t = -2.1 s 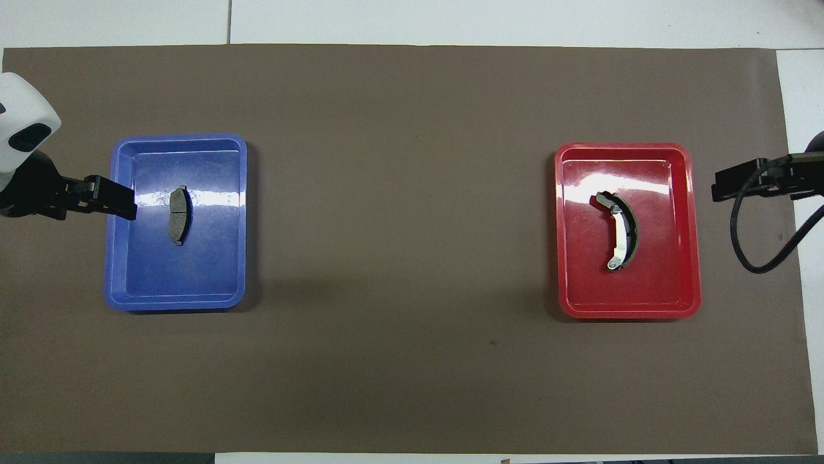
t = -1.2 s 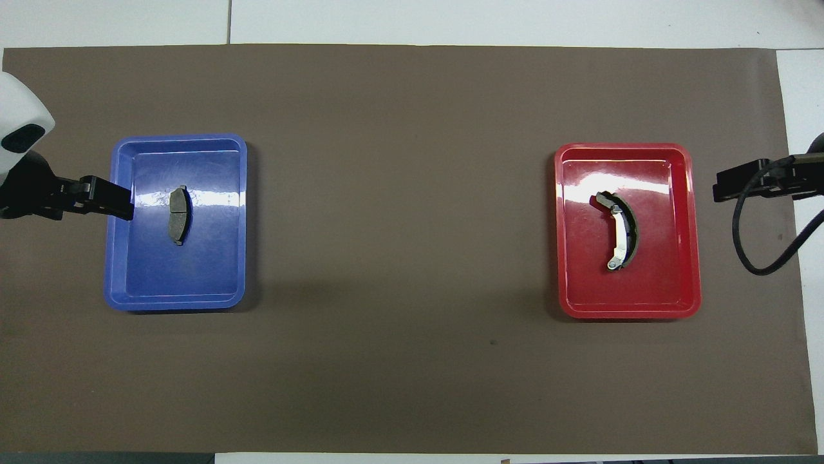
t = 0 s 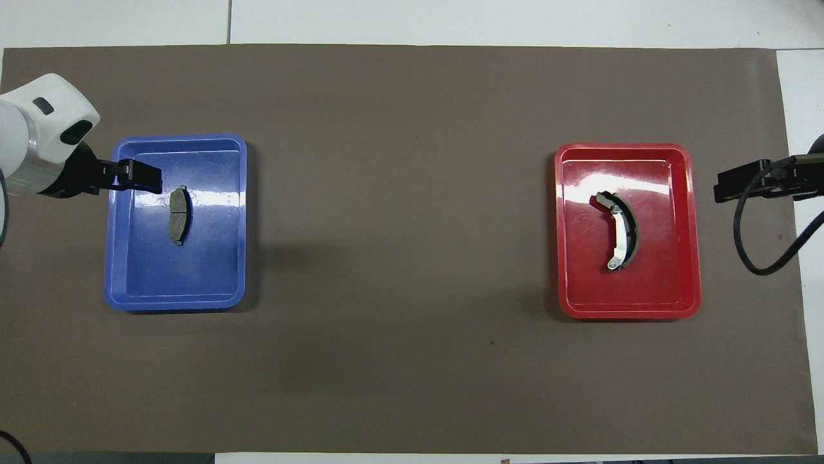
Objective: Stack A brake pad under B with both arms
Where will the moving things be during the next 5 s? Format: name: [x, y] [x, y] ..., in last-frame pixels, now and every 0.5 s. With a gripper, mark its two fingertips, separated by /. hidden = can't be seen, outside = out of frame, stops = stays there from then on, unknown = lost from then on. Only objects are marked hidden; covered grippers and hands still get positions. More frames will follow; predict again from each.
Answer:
flat grey brake pad: [179, 215] [179, 215] [179, 215] [179, 215] [179, 216] [219, 216] [286, 215] [365, 231] [385, 234] [385, 233] hidden
curved brake shoe with silver rib: [619, 229] [619, 229] [619, 229] [619, 229] [619, 229] [622, 226] [625, 221] [625, 208] [606, 206] [541, 212] hidden
robot's left gripper: [153, 181]/[94, 183] [183, 173]/[135, 176] [184, 187]/[139, 190] [192, 198]/[148, 201] [189, 202]/[157, 204] [184, 204]/[165, 205] [281, 197]/[261, 198] [388, 220]/[370, 224] [397, 216]/[370, 221] [341, 193]/[292, 199] [200, 185]/[145, 182]
robot's right gripper: [797, 190]/[722, 192] [785, 192]/[713, 194] [692, 202]/[638, 203] [663, 226]/[616, 225] [653, 230]/[608, 229] [635, 229]/[613, 229] [639, 221]/[619, 224] [649, 202]/[627, 205] [623, 204]/[601, 206] [567, 210]/[545, 211] [484, 214]/[462, 215]

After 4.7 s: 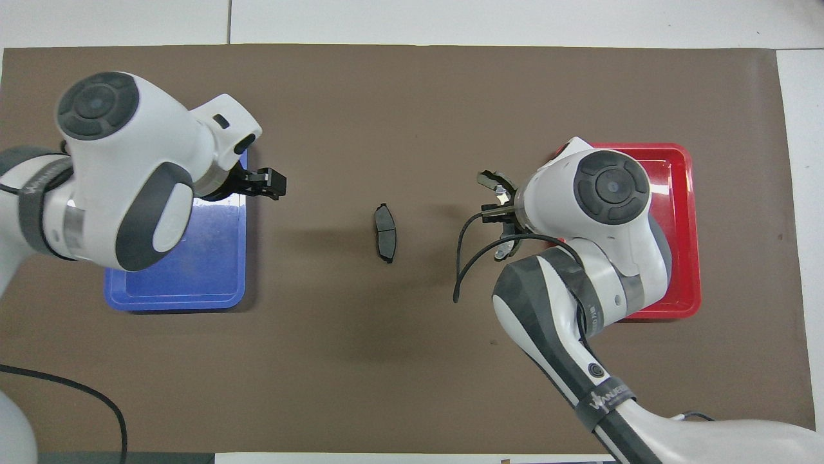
curved brake shoe with silver rib: [503, 214] hidden hidden hidden hidden hidden hidden [388, 228] stops
robot's left gripper: [272, 189]/[220, 190] [157, 184]/[98, 179] [89, 205]/[27, 199] [96, 202]/[33, 201] [99, 202]/[36, 201] [97, 202]/[34, 201] stops
robot's right gripper: [527, 211]/[505, 213] [438, 213]/[415, 213] [405, 217]/[384, 218] [404, 222]/[384, 223] [406, 225]/[386, 227] [413, 226]/[381, 228] [424, 217]/[378, 219] [532, 161]/[476, 151] [681, 140]/[615, 132] [788, 181]/[712, 175] [803, 185]/[724, 182]

